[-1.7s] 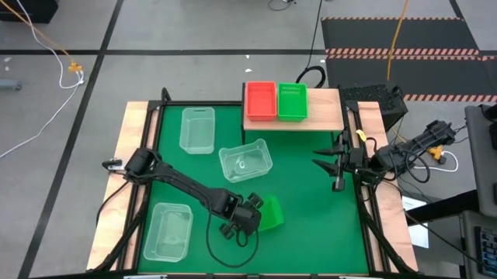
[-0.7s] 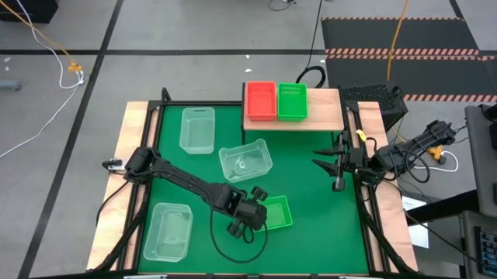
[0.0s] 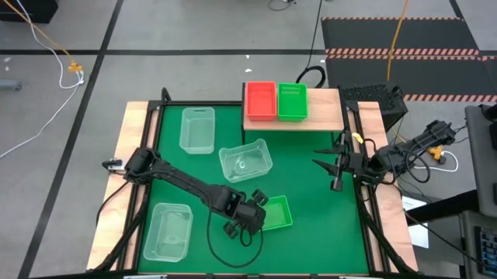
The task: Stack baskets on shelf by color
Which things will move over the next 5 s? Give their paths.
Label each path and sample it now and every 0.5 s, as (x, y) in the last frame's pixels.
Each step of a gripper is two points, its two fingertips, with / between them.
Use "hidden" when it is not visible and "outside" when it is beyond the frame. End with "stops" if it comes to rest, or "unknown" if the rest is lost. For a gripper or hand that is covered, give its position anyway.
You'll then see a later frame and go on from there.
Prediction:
green basket: (273, 214) (273, 214) (278, 176) (286, 129) (293, 82) (294, 77) (295, 84) (291, 88) (292, 98) stops
robot's left gripper: (259, 215)/(253, 221) (254, 213)/(248, 217) (260, 207)/(259, 207) (282, 169)/(281, 170) (293, 102)/(293, 102) (290, 98)/(291, 100) (291, 102)/(292, 103) (285, 109)/(285, 110) (281, 100)/(285, 110) (247, 100)/(252, 111) (226, 139)/(231, 145)
robot's right gripper: (314, 160)/(315, 153) (314, 160)/(315, 153) (314, 160)/(315, 153) (325, 175)/(325, 166) (325, 176)/(324, 168) (324, 171)/(324, 162) (324, 171)/(324, 162) (325, 170)/(324, 162) (324, 170)/(324, 162) (326, 180)/(325, 171) (287, 172)/(287, 164)

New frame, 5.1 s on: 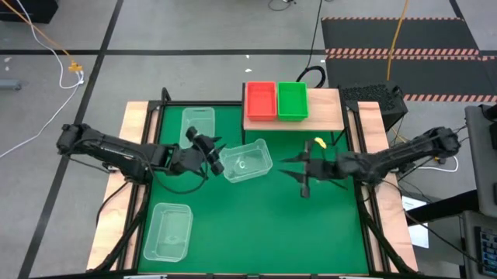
clear plastic basket: (245, 161) (245, 161) (242, 163) (238, 164) (235, 165) (234, 167) (233, 169) (233, 169) (238, 174) (257, 173) (285, 153)
robot's left gripper: (223, 139)/(227, 145) (218, 134)/(222, 140) (203, 118)/(208, 123) (200, 117)/(205, 123) (226, 167)/(226, 174) (230, 181)/(229, 187) (241, 180)/(240, 191) (236, 190)/(235, 196) (240, 197)/(240, 197) (260, 201)/(260, 201) (290, 179)/(290, 179)
robot's right gripper: (280, 167)/(280, 160) (252, 170)/(251, 164) (255, 174)/(255, 168) (256, 177)/(255, 171) (282, 165)/(282, 159) (294, 170)/(294, 164) (298, 169)/(299, 163) (313, 163)/(315, 157) (319, 164)/(319, 164) (319, 167)/(319, 167) (321, 187)/(321, 187)

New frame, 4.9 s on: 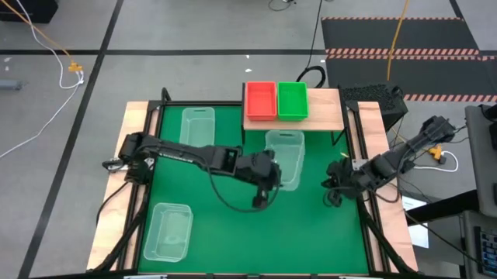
clear plastic basket: (283, 160) (293, 125) (306, 101) (322, 93) (326, 92) (326, 91) (323, 90) (323, 97) (309, 111) (287, 129) (273, 131)
robot's left gripper: (284, 185)/(284, 185) (305, 152)/(305, 152) (309, 127)/(309, 127) (322, 123)/(322, 124) (327, 122)/(327, 122) (332, 117)/(332, 117) (329, 115)/(329, 115) (329, 122)/(329, 122) (317, 140)/(317, 140) (295, 158)/(295, 158) (288, 149)/(288, 149)
robot's right gripper: (321, 185)/(321, 185) (321, 197)/(321, 197) (320, 200)/(320, 200) (311, 199)/(311, 199) (308, 195)/(308, 195) (307, 194)/(307, 194) (307, 194)/(307, 194) (306, 192)/(306, 192) (307, 189)/(307, 189) (317, 174)/(317, 174) (312, 150)/(312, 150)

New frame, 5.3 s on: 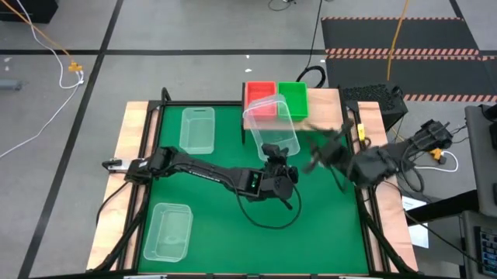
clear plastic basket: (272, 128) (276, 128) (279, 129) (300, 114) (328, 93) (331, 90) (327, 92) (325, 97) (325, 99) stops
robot's left gripper: (288, 148)/(288, 148) (291, 150)/(291, 150) (293, 150)/(293, 150) (296, 152)/(297, 157) (267, 112)/(276, 126) (201, 93)/(214, 104) (179, 96)/(194, 105) (177, 103)/(191, 110) (168, 98)/(183, 104) (166, 96)/(182, 101) (170, 99)/(185, 104)
robot's right gripper: (304, 129)/(307, 124) (295, 126)/(302, 116) (295, 113)/(302, 105) (299, 106)/(300, 106) (343, 65)/(344, 65) (344, 72)/(344, 72) (340, 77)/(340, 77) (341, 84)/(341, 84) (340, 89)/(340, 89) (339, 86)/(343, 86) (337, 62)/(344, 60)

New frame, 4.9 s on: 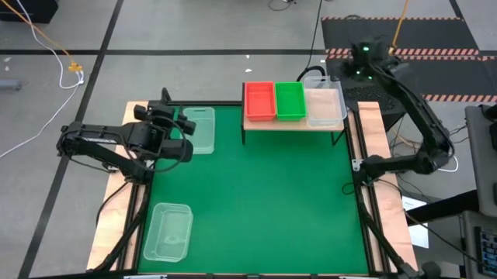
clear plastic basket: (197, 130) (197, 133) (197, 135) (197, 137) (197, 137) (197, 137) (200, 140) (203, 143) (203, 143) (203, 143) (255, 196)
robot's left gripper: (167, 98)/(183, 103) (202, 112)/(212, 122) (195, 136)/(201, 146) (205, 142)/(211, 148) (210, 155)/(212, 160) (199, 152)/(202, 159) (206, 157)/(210, 161) (216, 153)/(217, 158) (203, 160)/(205, 168) (204, 162)/(207, 168) (245, 165)/(245, 168)
robot's right gripper: (339, 67)/(346, 66) (305, 100)/(309, 94) (302, 129)/(306, 123) (300, 130)/(304, 123) (298, 140)/(301, 132) (297, 152)/(299, 144) (296, 156)/(297, 148) (296, 158)/(297, 149) (291, 169)/(292, 161) (291, 181)/(291, 173) (293, 180)/(294, 172)

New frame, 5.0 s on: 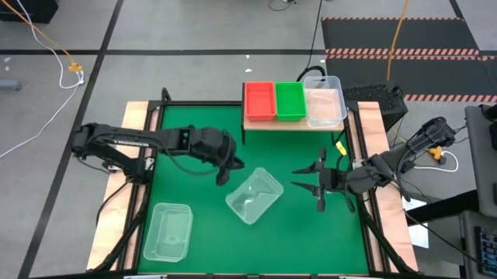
clear plastic basket: (255, 196) (258, 196) (260, 193) (272, 187) (274, 183) (274, 182) (280, 188) (294, 181) (308, 149) (320, 106) (326, 83)
robot's left gripper: (245, 165)/(245, 168) (245, 206)/(239, 215) (238, 207)/(235, 212) (261, 206)/(260, 207) (263, 204)/(262, 209) (249, 171)/(250, 185) (243, 142)/(248, 154) (238, 129)/(244, 142) (238, 124)/(245, 136) stops
robot's right gripper: (293, 180)/(294, 172) (290, 197)/(289, 189) (276, 207)/(275, 199) (272, 213)/(271, 204) (268, 209)/(267, 199) (264, 209)/(266, 200) (273, 214)/(273, 212) (317, 223)/(317, 222) (326, 151)/(326, 151) (334, 113)/(334, 113) (334, 109)/(334, 109)

